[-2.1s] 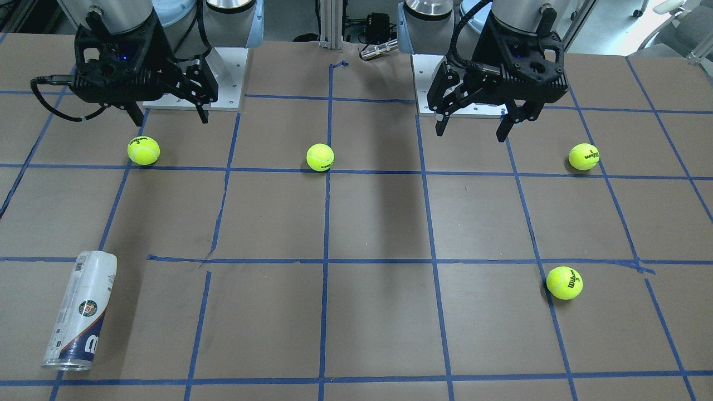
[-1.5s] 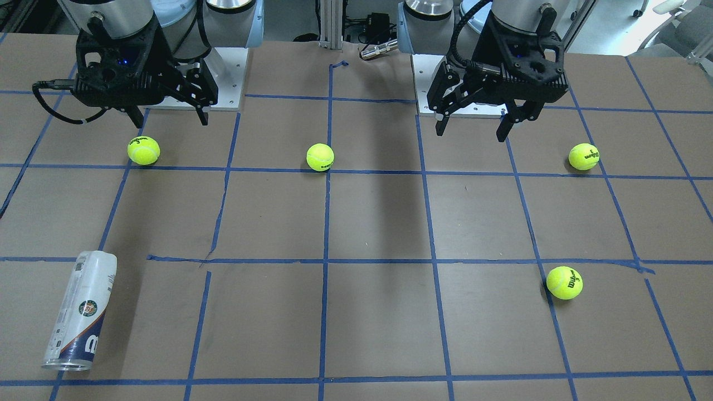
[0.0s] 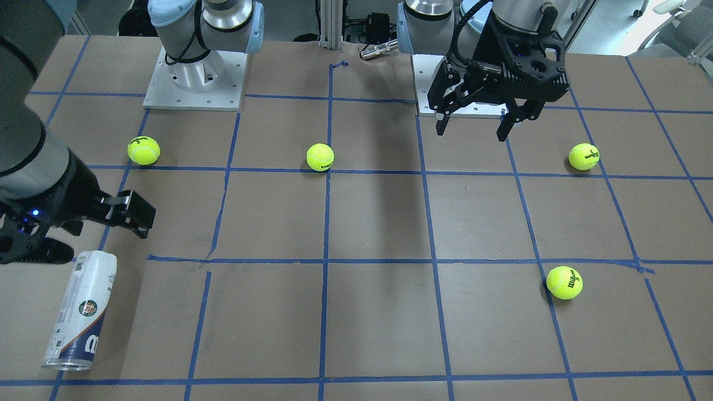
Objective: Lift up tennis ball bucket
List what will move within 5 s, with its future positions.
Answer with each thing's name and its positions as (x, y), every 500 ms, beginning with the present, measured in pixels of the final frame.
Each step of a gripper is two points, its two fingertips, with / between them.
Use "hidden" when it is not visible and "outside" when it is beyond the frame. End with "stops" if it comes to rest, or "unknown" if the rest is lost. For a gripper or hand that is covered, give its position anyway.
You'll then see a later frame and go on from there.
white tennis ball can: (81, 311) (81, 311) (81, 311) (81, 311) (81, 311) (81, 311) (106, 306) (141, 300) (175, 294) (237, 286) (285, 278)
robot's right gripper: (145, 232)/(84, 230) (77, 326)/(17, 319) (65, 364)/(9, 360) (81, 364)/(28, 366) (92, 350)/(42, 351) (96, 347)/(48, 348) (95, 349)/(59, 350) (99, 345)/(64, 350) (170, 329)/(135, 345) (280, 301)/(254, 326) (332, 279)/(314, 305)

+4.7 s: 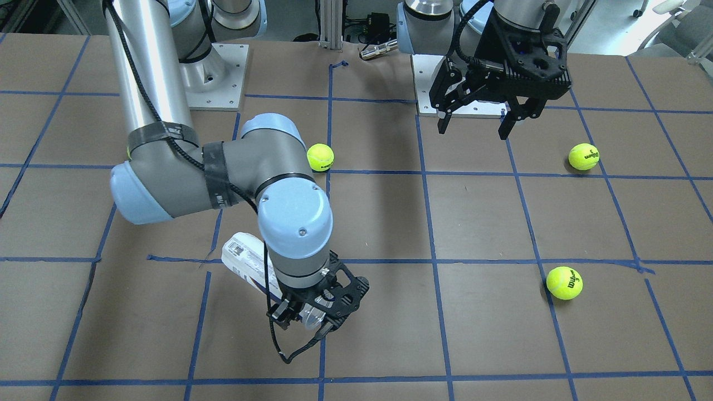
white tennis ball can: (274, 282) (295, 274) (318, 268) (341, 267) (353, 269) (359, 272) (363, 276) (365, 280) (363, 282) (358, 283) (352, 284)
robot's left gripper: (498, 136)/(442, 132) (501, 138)/(446, 133) (503, 138)/(447, 132) (502, 137)/(447, 132) (500, 139)/(445, 133) (500, 140)/(446, 135) (495, 166)/(443, 159) (469, 222)/(424, 215) (450, 265)/(412, 260) (425, 288)/(393, 285) (411, 286)/(386, 286)
robot's right gripper: (315, 289)/(294, 314) (343, 272)/(329, 298) (355, 259)/(351, 286) (375, 245)/(380, 271) (385, 244)/(392, 268) (382, 238)/(392, 275) (363, 254)/(363, 294) (307, 262)/(293, 306) (261, 243)/(233, 286) (239, 187)/(192, 222) (227, 120)/(166, 141)

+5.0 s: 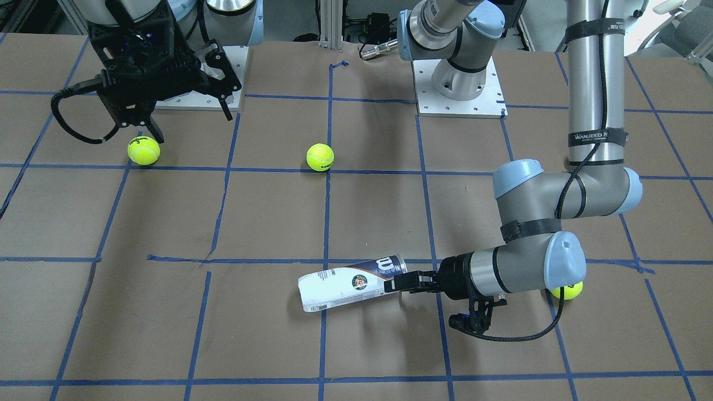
white tennis ball can: (352, 284) (348, 282) (345, 280) (346, 280) (366, 286) (385, 295) (394, 301) (392, 297) (392, 300) stops
robot's left gripper: (410, 286)/(386, 286) (412, 277)/(390, 278) (392, 267)/(377, 270) (376, 258)/(373, 259) (372, 246)/(370, 246) (389, 261)/(387, 261) (384, 268)/(381, 268) (388, 262)/(385, 262) (380, 277)/(377, 276) (395, 275)/(358, 273) (408, 249)/(350, 245)
robot's right gripper: (227, 120)/(166, 140) (210, 137)/(147, 142) (210, 142)/(148, 143) (210, 142)/(149, 144) (210, 141)/(149, 143) (210, 138)/(148, 139) stops

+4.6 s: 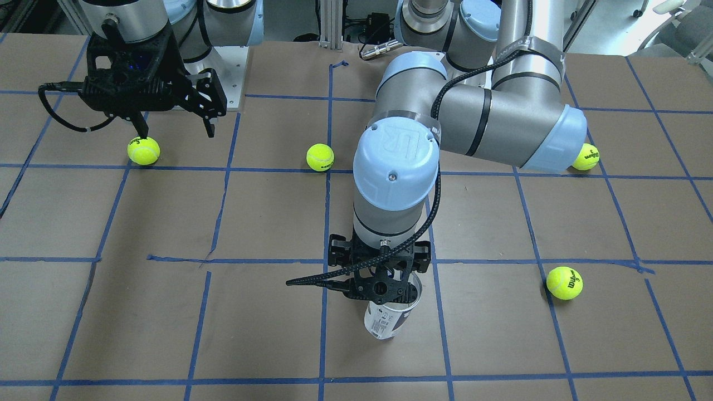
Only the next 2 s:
robot's left gripper: (398, 273)/(353, 270) (411, 233)/(352, 228) (434, 155)/(378, 151) (491, 142)/(436, 135) (501, 143)/(445, 137)

